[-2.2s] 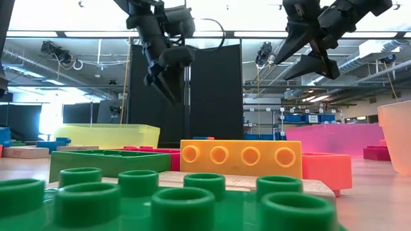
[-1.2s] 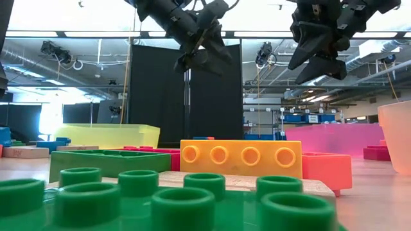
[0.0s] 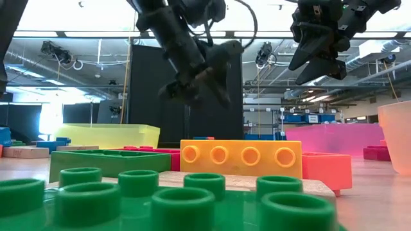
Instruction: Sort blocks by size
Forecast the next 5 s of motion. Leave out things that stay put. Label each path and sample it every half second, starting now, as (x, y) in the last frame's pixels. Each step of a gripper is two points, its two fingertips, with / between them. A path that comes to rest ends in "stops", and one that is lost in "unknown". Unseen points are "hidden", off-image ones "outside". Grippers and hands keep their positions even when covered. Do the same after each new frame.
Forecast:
small red brick: hidden hidden hidden (227, 124) (245, 69) (263, 15) (266, 4) (265, 0) hidden hidden hidden
robot's left gripper: (211, 119)/(229, 111) (198, 148)/(218, 143) (203, 155)/(221, 152) (212, 138)/(220, 135) (247, 58)/(254, 51) (269, 15)/(274, 4) outside outside outside (272, 6)/outside (270, 6)/outside
robot's right gripper: (291, 71)/(297, 84) (292, 71)/(297, 84) (292, 71)/(298, 85) (293, 72)/(298, 85) (290, 26)/(291, 46) outside/(272, 10) outside/(283, 18) outside/(272, 4) outside/(261, 2) outside (287, 6)/(287, 16)

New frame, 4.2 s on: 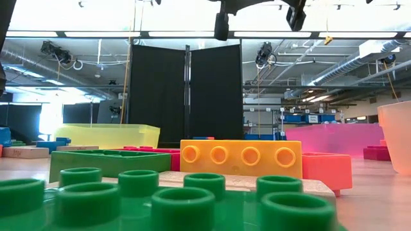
small red brick: hidden hidden (346, 18) (384, 20) hidden hidden hidden hidden hidden hidden hidden
robot's left gripper: outside (272, 10)/outside (264, 26)/(267, 3) (214, 50)/(218, 34) (182, 55)/(182, 40) (154, 80)/(152, 65) (178, 39)/(176, 22) (151, 24)/(136, 5) (154, 37)/(131, 32) (144, 89)/(120, 88) (169, 71)/(152, 70)
robot's right gripper: outside outside/(266, 6) (313, 20)/(314, 31) (365, 8)/(371, 21) outside outside outside outside outside outside outside

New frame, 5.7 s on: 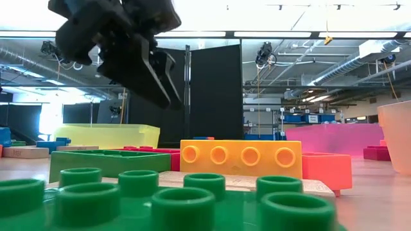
long coral-red brick: (391, 145) (391, 145) (391, 145) (391, 145) (391, 145) (391, 145) (391, 145) (391, 145) (391, 145) (389, 144) (384, 140)
robot's left gripper: (179, 109)/(167, 108) (200, 90)/(196, 89) (195, 64)/(178, 65) (105, 89)/(87, 87) (60, 82)/(57, 58) (98, 42)/outside (56, 86)/(7, 34) (61, 88)/(32, 62) (87, 83)/(75, 66) (102, 76)/(97, 60) (102, 75)/(96, 60)
robot's right gripper: outside outside outside outside outside (395, 74)/(406, 78) (383, 87)/(406, 85) (364, 91)/(389, 90) (383, 134)/(407, 133) (379, 148)/(401, 149) (387, 149)/(402, 149)

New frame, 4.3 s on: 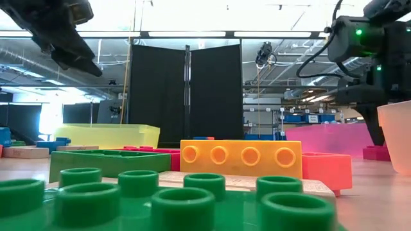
long coral-red brick: (391, 145) (386, 142) (381, 138) (378, 106) hidden hidden hidden hidden hidden hidden hidden
dark red brick: (379, 153) (375, 153) (371, 153) stops
robot's left gripper: (101, 75)/(94, 60) (102, 75)/(97, 60) (100, 76)/(91, 59) (100, 75)/(91, 59) (101, 75)/(91, 60) (101, 75)/(91, 59) (102, 73)/(91, 55) (105, 69)/(94, 49) stops
robot's right gripper: (381, 148)/(405, 148) (386, 149)/(402, 149) (379, 142)/(394, 143) (357, 116)/(371, 119) (405, 33)/outside outside outside outside (359, 75)/(381, 81) (345, 120)/(367, 121) (265, 94)/(284, 107)

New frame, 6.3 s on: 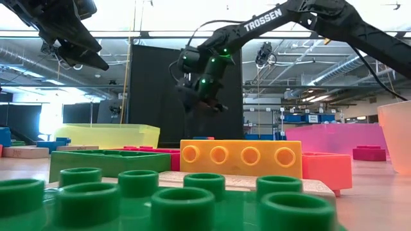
wooden block: hidden hidden hidden hidden hidden hidden (220, 132) (212, 97) (203, 61) (197, 35) (196, 43)
robot's left gripper: (107, 68)/(100, 51) (107, 68)/(100, 51) (108, 68)/(100, 51) (107, 69)/(101, 51) (107, 69)/(101, 51) (107, 69)/(101, 51) (111, 66)/(104, 51) (127, 43)/(131, 26) (136, 26)/(149, 11) (156, 40)/(167, 16) (170, 45)/(178, 19)
robot's right gripper: (188, 128)/(201, 132) (200, 131)/(212, 135) (215, 138)/(226, 141) (212, 146)/(222, 147) (206, 145)/(216, 146) (211, 151)/(219, 151) (230, 132)/(234, 132) (225, 74)/(230, 75) (197, 37)/(204, 39) (204, 41)/(210, 41) (204, 51)/(209, 50)

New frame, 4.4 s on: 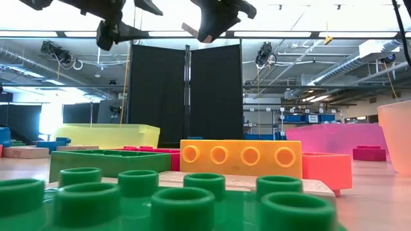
wooden block: (196, 33) (198, 44) (184, 39) (180, 37) (177, 43) (159, 68) (138, 107) hidden hidden hidden hidden
robot's left gripper: (151, 37)/(164, 15) (169, 43)/(177, 17) (177, 46)/(184, 20) (180, 43)/(184, 29) (181, 41)/(182, 36) (156, 75)/(158, 72) (132, 123)/(135, 120) (137, 124)/(142, 122) (134, 119)/(139, 117) (126, 77)/(129, 74) (108, 68)/(108, 68)
robot's right gripper: (203, 41)/(210, 41) (206, 51)/(211, 51) (193, 47)/(198, 47) (189, 46)/(194, 47) (189, 48)/(197, 49) (210, 62)/(221, 62) (203, 60)/(219, 63) (201, 59)/(219, 64) (202, 58)/(219, 63) (235, 82)/(247, 82) (266, 57)/(275, 68)

